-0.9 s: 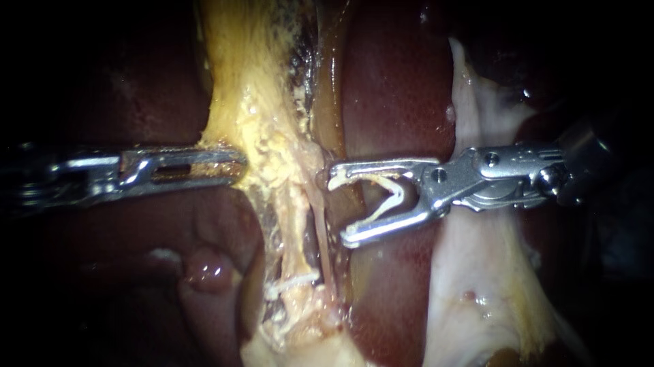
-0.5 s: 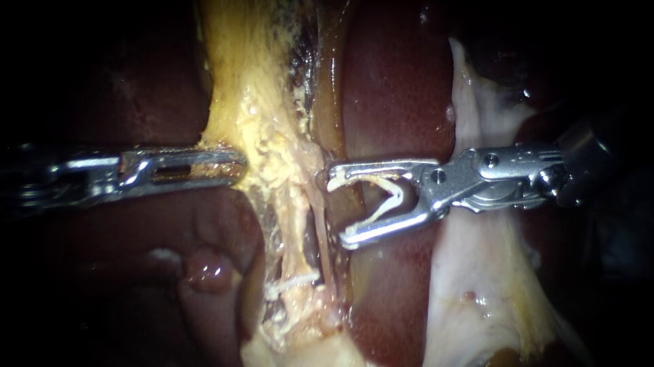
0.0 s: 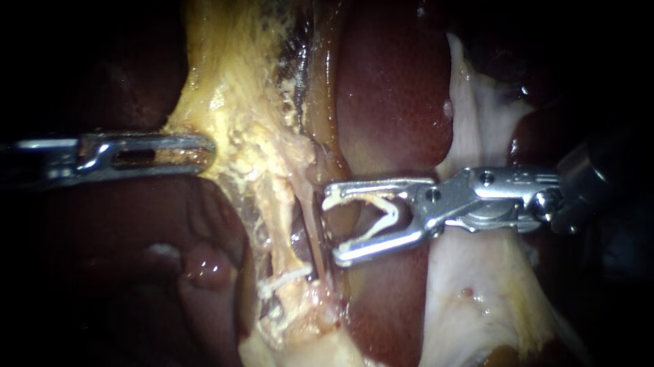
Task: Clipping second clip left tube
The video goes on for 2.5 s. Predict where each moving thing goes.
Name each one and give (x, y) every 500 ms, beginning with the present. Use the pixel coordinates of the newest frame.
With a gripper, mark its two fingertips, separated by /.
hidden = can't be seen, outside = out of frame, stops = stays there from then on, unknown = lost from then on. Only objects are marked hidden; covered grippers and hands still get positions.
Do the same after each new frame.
white surgical clip: (363, 218) (336, 248) (321, 250) (308, 256) (297, 268) (287, 279)
right gripper: (325, 191)/(335, 260) (301, 225)/(306, 283) (289, 228)/(291, 283) (278, 234)/(279, 287) (269, 246)/(269, 300) (260, 258)/(259, 312)

